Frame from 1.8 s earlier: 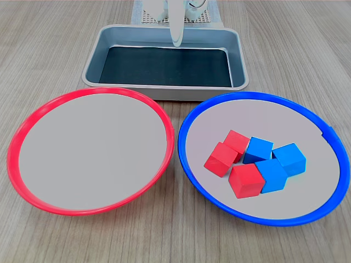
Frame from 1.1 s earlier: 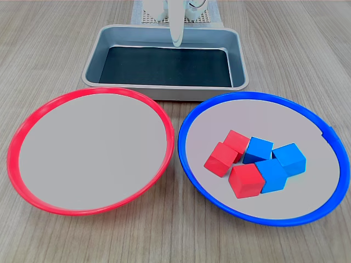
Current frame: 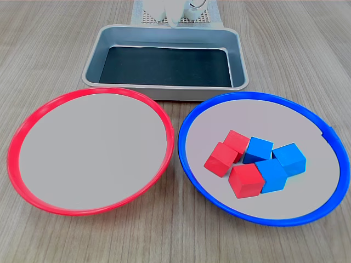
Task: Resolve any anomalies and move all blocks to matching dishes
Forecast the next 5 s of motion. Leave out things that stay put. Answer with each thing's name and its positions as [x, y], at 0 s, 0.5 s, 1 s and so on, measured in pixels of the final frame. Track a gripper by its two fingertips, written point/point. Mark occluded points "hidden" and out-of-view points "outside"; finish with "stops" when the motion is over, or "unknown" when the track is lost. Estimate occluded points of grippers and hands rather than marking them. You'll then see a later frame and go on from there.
red cube: [247, 181] [247, 181] [247, 181] [246, 183] [243, 179] [216, 113] [84, 145] [108, 165] stops
red cube: [221, 159] [221, 159] [221, 159] [203, 147] [202, 146] [226, 161] [226, 161] [226, 161] [227, 162] [229, 162] [210, 125]
red cube: [235, 146] [235, 146] [235, 146] [234, 140] [233, 140] [233, 140] [233, 140] [233, 140] [235, 139] stops
white robot gripper: [173, 25]/[173, 27] [209, 93]/[230, 105] [246, 162]/[286, 182] [231, 176]/[262, 197] [229, 176]/[251, 194] [204, 112]/[220, 127] [82, 117]/[80, 130] [175, 101]/[200, 115] [193, 124]/[219, 139] [211, 147]/[237, 163] [206, 117]/[227, 135]

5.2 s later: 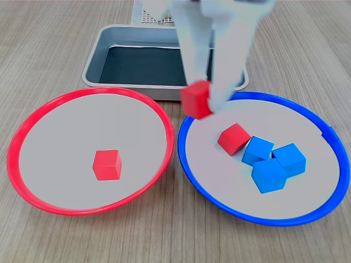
red cube: [108, 165] [108, 165] [117, 165] [118, 164] [118, 164] [118, 164] [118, 164] [118, 164] [119, 164] [120, 165] [120, 167]
red cube: [198, 100] [60, 122] [92, 175] [96, 175] stops
red cube: [234, 139] [234, 139] [234, 139] [234, 140] [234, 141] [233, 142] [235, 142] [241, 137] [224, 133] [168, 140] [113, 147]
white robot gripper: [197, 91]/[216, 111] [67, 118]/[62, 136] [113, 106]/[117, 124] [187, 86]/[196, 101] [209, 102]/[203, 118] [231, 119]/[210, 135] [245, 128]/[224, 144] [246, 130]/[227, 149] [229, 122]/[216, 140] [175, 119]/[169, 133] [121, 115]/[123, 127]

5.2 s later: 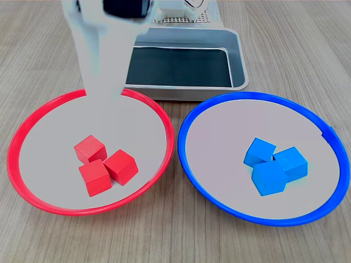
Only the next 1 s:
white robot gripper: [100, 113]/[104, 124] [155, 38]/[156, 41] [173, 41]/[174, 43]

